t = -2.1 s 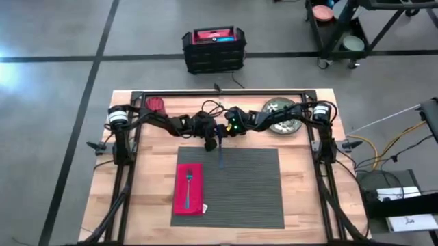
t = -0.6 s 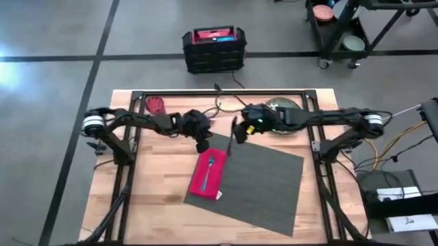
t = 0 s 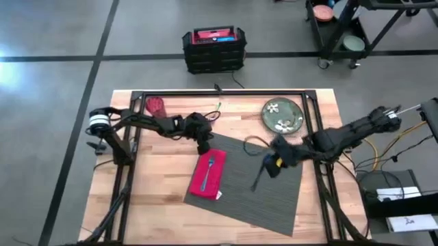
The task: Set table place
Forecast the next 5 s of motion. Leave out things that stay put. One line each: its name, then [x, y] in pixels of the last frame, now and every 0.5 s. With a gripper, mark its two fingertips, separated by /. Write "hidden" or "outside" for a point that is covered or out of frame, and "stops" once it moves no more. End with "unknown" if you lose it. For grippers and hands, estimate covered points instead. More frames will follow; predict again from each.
dark gray placemat: [245, 184] [245, 184] [253, 188] [266, 193] [265, 193] [265, 192] [265, 192] [264, 191] [256, 188] [238, 181] [235, 180]
red folded napkin: [208, 174] [208, 174] [214, 182] [227, 195] [226, 195] [226, 195] [226, 195] [225, 195] [217, 191] [200, 184] [196, 183]
blue metallic fork: [207, 173] [207, 173] [214, 182] [226, 196] [226, 196] [225, 196] [225, 196] [224, 196] [217, 192] [200, 185] [196, 184]
blue metallic knife: [261, 172] [270, 196] [277, 195] [285, 196] [286, 194] [287, 193] [289, 192] [288, 191] [281, 187] [264, 181] [260, 180]
left gripper: [205, 135]/[207, 136] [205, 135]/[207, 136] [206, 138]/[210, 138] [205, 142]/[214, 142] [207, 155]/[216, 153] [210, 155]/[212, 154] [210, 155]/[212, 154] [209, 155]/[211, 154] [203, 152]/[205, 152] [189, 145]/[194, 145] [181, 138]/[191, 139]
right gripper: [264, 162]/[266, 163] [276, 182]/[279, 183] [278, 180]/[281, 181] [280, 179]/[283, 179] [281, 178]/[284, 178] [284, 176]/[287, 176] [285, 176]/[288, 176] [285, 176]/[288, 176] [276, 176]/[279, 176] [257, 173]/[260, 173] [254, 171]/[260, 171]

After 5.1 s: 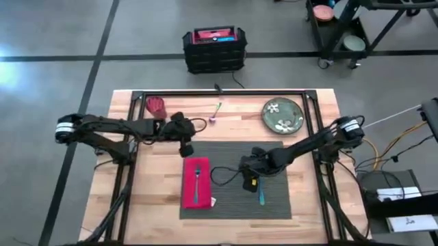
iridescent purple spoon: [216, 113] [216, 113] hidden hidden hidden [227, 140] [233, 154] [239, 168] [241, 168] [248, 164] [271, 152]
left gripper: [179, 137]/[190, 137] [198, 121]/[209, 123] [209, 120]/[218, 121] [210, 126]/[216, 128] [211, 133]/[214, 135] [214, 142]/[215, 144] [219, 154]/[220, 156] [225, 166]/[225, 168] [225, 164]/[225, 168] [220, 154]/[216, 163] [207, 154]/[199, 157]
right gripper: [254, 170]/[261, 170] [265, 156]/[274, 158] [271, 154]/[279, 159] [270, 153]/[278, 159] [269, 152]/[277, 159] [265, 155]/[273, 161] [255, 164]/[264, 166] [246, 172]/[256, 172] [248, 171]/[251, 169] [254, 168]/[256, 165] [274, 159]/[276, 157]

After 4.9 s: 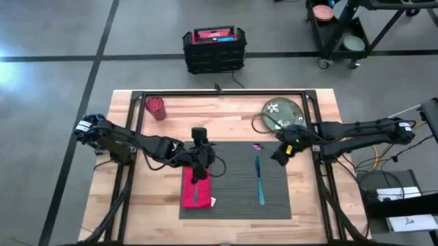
iridescent purple spoon: [267, 151] [277, 161] [277, 169] [275, 173] [273, 174] [272, 175] [279, 178] [279, 178] hidden hidden [273, 177]
left gripper: [207, 154]/[199, 157] [207, 153]/[198, 156] [206, 153]/[198, 155] [205, 152]/[200, 154] [205, 152]/[200, 154] [205, 152]/[200, 154] [205, 152]/[200, 154] [210, 155]/[205, 155] [213, 156]/[209, 156] [211, 156]/[207, 156] [210, 154]/[206, 154]
right gripper: [272, 157]/[274, 155] [278, 168]/[280, 166] [277, 174]/[280, 173] [275, 177]/[278, 176] [273, 178]/[276, 176] [271, 178]/[274, 178] [277, 179]/[280, 179] [277, 178]/[281, 179] [277, 175]/[281, 176] [274, 170]/[278, 171] [270, 165]/[274, 166]

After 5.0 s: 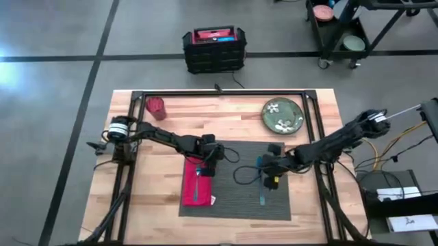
left gripper: [210, 154]/[206, 154] [210, 154]/[206, 154] [210, 154]/[206, 154] [208, 152]/[204, 152] [207, 151]/[203, 151] [204, 154]/[200, 154] [202, 151]/[198, 151] [203, 147]/[199, 147] stops
right gripper: [270, 165]/[274, 166] [269, 165]/[273, 166] [270, 164]/[274, 165] [273, 164]/[277, 165] [280, 174]/[284, 175] [281, 183]/[285, 183] [280, 178]/[284, 180] [279, 162]/[284, 163] [278, 145]/[283, 147] [277, 136]/[283, 139] [277, 135]/[283, 139]

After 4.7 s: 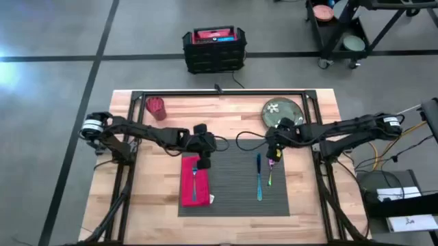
right gripper: [277, 135]/[283, 139] [277, 135]/[283, 139] [278, 130]/[285, 135] [280, 128]/[286, 134] [280, 128]/[287, 134] [281, 127]/[287, 135] [280, 126]/[286, 134] [280, 126]/[284, 133] [280, 125]/[284, 131] [281, 125]/[284, 129] [282, 124]/[284, 127]

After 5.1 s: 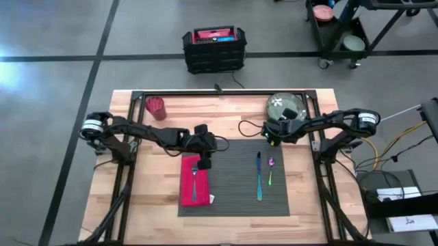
green floral plate: [286, 111] [285, 109] [281, 109] [280, 109] [274, 112] [257, 122] [240, 141] [232, 157] [232, 164] stops
left gripper: [203, 146]/[199, 146] [203, 146]/[199, 146] [203, 146]/[199, 146] [203, 146]/[199, 146] [203, 146]/[199, 146] [202, 146]/[198, 146] [198, 146]/[194, 146] [195, 148]/[191, 148] [194, 150]/[189, 150] [193, 147]/[189, 147] [180, 123]/[174, 124]
right gripper: [282, 124]/[284, 126] [281, 122]/[283, 124] [277, 120]/[279, 122] [277, 120]/[279, 122] [272, 123]/[274, 125] [260, 131]/[262, 133] [246, 151]/[248, 153] [240, 169]/[242, 171] [238, 179]/[240, 181] [239, 180]/[242, 186] [250, 165]/[254, 172]

